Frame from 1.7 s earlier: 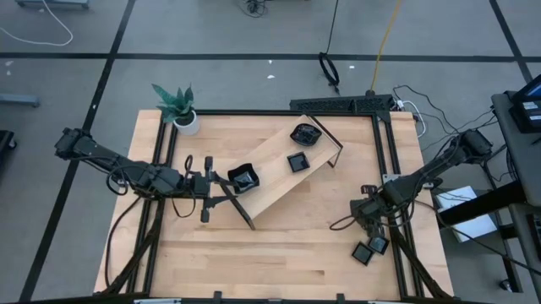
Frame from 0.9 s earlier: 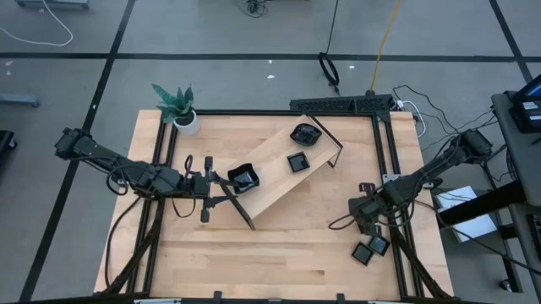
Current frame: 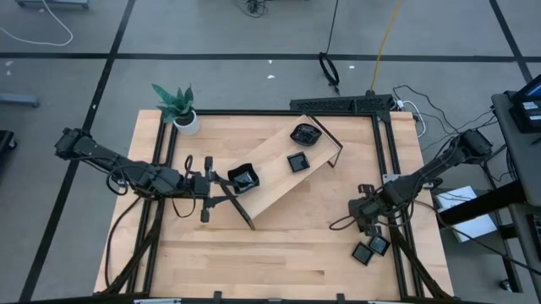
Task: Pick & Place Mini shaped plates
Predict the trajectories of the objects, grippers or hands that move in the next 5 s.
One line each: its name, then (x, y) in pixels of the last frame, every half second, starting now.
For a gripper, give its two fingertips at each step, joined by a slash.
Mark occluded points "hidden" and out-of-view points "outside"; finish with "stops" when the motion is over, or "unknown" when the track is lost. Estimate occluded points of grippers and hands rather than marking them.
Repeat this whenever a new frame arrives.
small black square plate: (364, 225) (338, 221) (311, 217) (299, 179) (302, 159) (296, 165) (297, 165) (298, 165) (297, 165) stops
robot's right gripper: (360, 218)/(359, 213) (357, 221)/(357, 221) (312, 209)/(312, 209) (294, 147)/(294, 147) (302, 150)/(302, 150) (300, 156)/(301, 155) (299, 157)/(301, 152) (304, 173)/(304, 172) (306, 165)/(306, 165) (303, 169)/(303, 169) (346, 234)/(346, 227)

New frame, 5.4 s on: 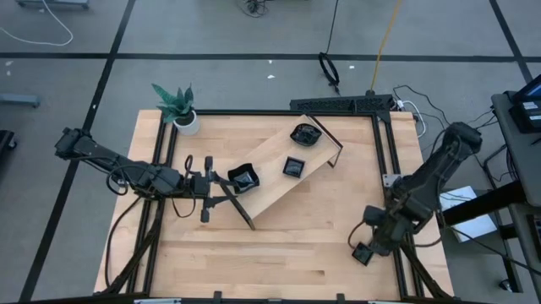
small black square plate: hidden (379, 244) (379, 244) (379, 244) (379, 244) (362, 246) (338, 220) (314, 193) (293, 170) stops
small black square plate: (363, 253) (363, 253) (363, 253) (363, 253) (363, 253) (356, 263) stops
robot's right gripper: (375, 237)/(377, 232) (384, 239)/(386, 235) (379, 240)/(381, 235) (380, 240)/(382, 236) (383, 240)/(384, 239) (368, 243)/(368, 243) (327, 220)/(327, 220) (310, 177)/(310, 177) (298, 162)/(298, 162) (299, 158)/(299, 158) (297, 160)/(297, 157)

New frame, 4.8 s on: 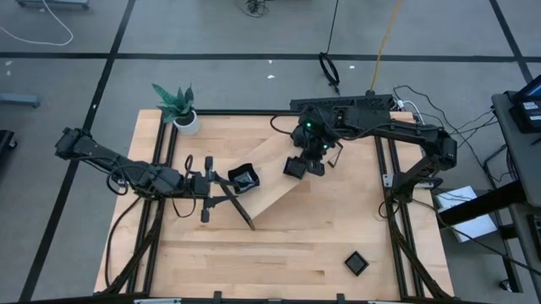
small black square plate: (356, 263) (356, 263) (356, 263) (356, 263) (356, 263) (356, 263) (357, 263) (350, 251) (329, 220) (307, 189) (294, 166)
robot's right gripper: (299, 160)/(299, 159) (298, 163)/(298, 157) (327, 223)/(326, 217) (355, 243)/(358, 237) (358, 259)/(359, 255) (356, 259)/(357, 255) (358, 256)/(359, 252) (353, 252)/(353, 252) (312, 214)/(312, 214) (299, 167)/(299, 167) (293, 158)/(293, 158)

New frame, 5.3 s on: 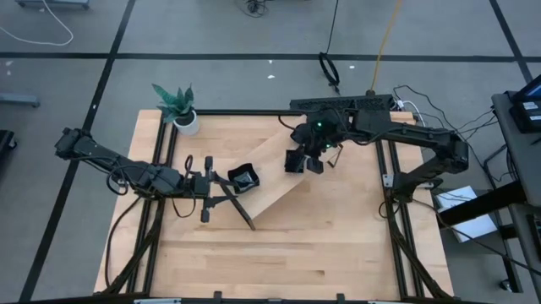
robot's left gripper: (239, 185)/(238, 196) (239, 185)/(238, 196) (239, 185)/(238, 196) (239, 185)/(238, 196) (239, 185)/(238, 196) (238, 186)/(238, 197) (226, 187)/(225, 196) (220, 182)/(221, 190) (210, 191)/(209, 200) stops
robot's right gripper: (294, 152)/(294, 152) (296, 149)/(296, 149) (293, 144)/(293, 142) (294, 152)/(294, 151) (315, 170)/(315, 170) (335, 182)/(335, 182) (340, 183)/(340, 183) (339, 186)/(339, 186) stops

